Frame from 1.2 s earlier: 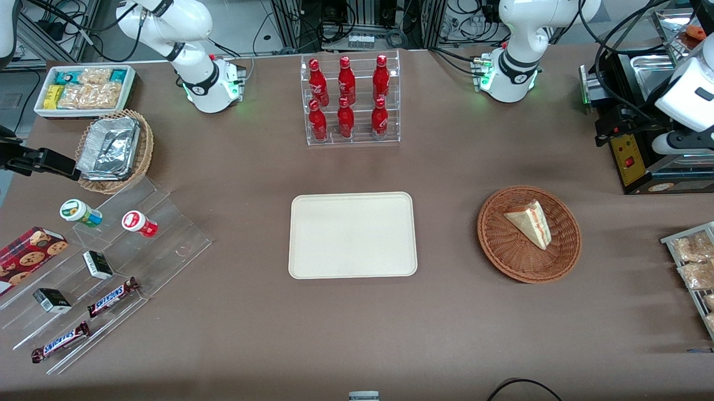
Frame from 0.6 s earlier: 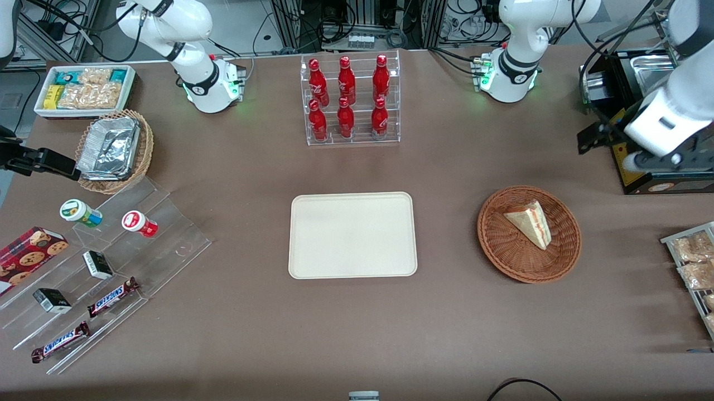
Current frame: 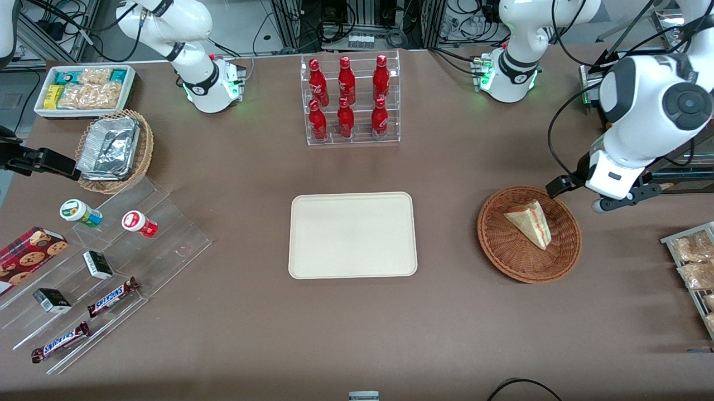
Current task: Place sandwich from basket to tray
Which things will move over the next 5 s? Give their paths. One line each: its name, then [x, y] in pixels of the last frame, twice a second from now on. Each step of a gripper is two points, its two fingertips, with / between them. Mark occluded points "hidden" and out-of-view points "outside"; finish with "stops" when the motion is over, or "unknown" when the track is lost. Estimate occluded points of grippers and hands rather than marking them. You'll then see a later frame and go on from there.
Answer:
triangular sandwich: [531, 223] [531, 223] [531, 223] [531, 223] [531, 222] [529, 220] [502, 217] [449, 219] [401, 224] [385, 229] [380, 230]
gripper: [554, 194]/[588, 183] [544, 208]/[572, 193] [535, 218]/[560, 201] [530, 220]/[551, 202] [533, 216]/[539, 210] [532, 212]/[535, 209] [519, 204]/[523, 201] [449, 197]/[454, 195] [401, 205]/[406, 204] [387, 214]/[391, 213] [380, 220]/[384, 219]

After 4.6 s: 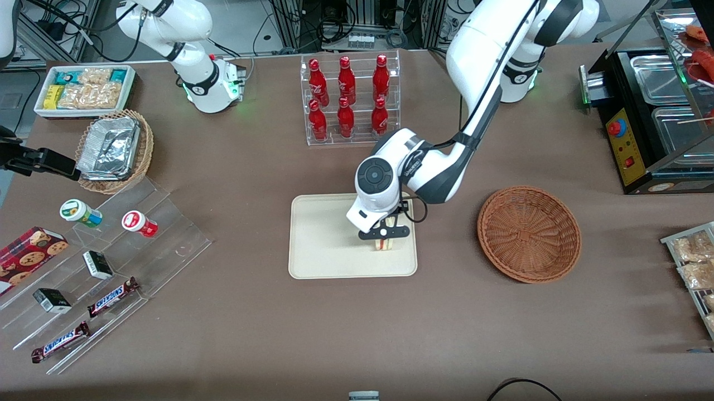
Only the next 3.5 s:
gripper: [385, 215]/[389, 214] [379, 220]/[384, 220] [372, 221]/[391, 220] [363, 220]/[394, 219] [376, 214]/[411, 210] [433, 221]/[471, 215] [504, 204]/[544, 202] [561, 164]/[605, 163]

